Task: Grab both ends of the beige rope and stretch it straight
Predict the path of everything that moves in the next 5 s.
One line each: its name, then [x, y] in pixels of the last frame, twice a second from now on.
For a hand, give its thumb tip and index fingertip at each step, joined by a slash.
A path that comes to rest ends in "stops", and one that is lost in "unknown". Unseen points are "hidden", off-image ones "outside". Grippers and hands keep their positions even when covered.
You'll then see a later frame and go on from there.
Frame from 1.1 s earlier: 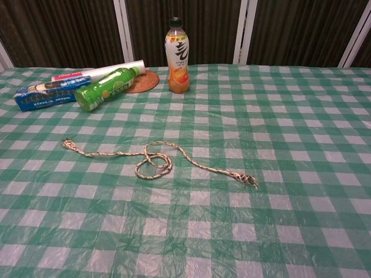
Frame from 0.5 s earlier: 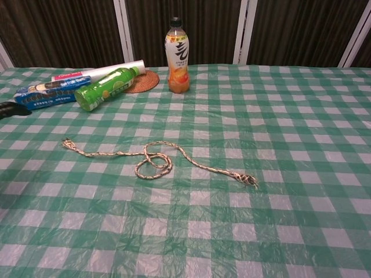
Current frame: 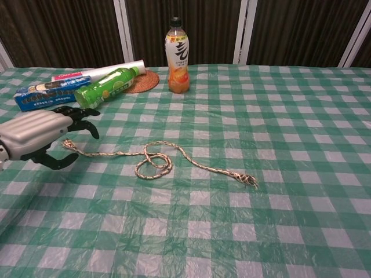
beige braided rope: [159, 160] [159, 160] [159, 160] [157, 160] [155, 159] [152, 158] [147, 159] [147, 158] [146, 158] [146, 158] [144, 154]
left robot hand: [77, 155]/[97, 138] [83, 152]/[92, 146] [76, 152]/[82, 149] [73, 152]/[78, 149] [67, 148]/[71, 145] [57, 141]/[61, 138] [45, 142]/[49, 139] [45, 140]/[49, 137] [44, 139]/[48, 136] [42, 138]/[46, 136] [26, 134]/[30, 131]
right robot hand: outside outside outside outside outside outside [326, 181]/[310, 160] [266, 180]/[259, 166] [243, 179]/[239, 170] [239, 178]/[238, 172] [269, 159]/[267, 154]

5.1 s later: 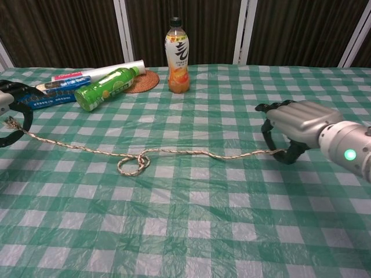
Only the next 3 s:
beige braided rope: [144, 153] [169, 144] [188, 141] [193, 158] [196, 164] stops
left robot hand: [22, 133]/[26, 130] [6, 135]/[9, 131] [2, 142]/[5, 138] [8, 153]/[14, 148] [13, 162]/[26, 147] [9, 164]/[35, 126] outside

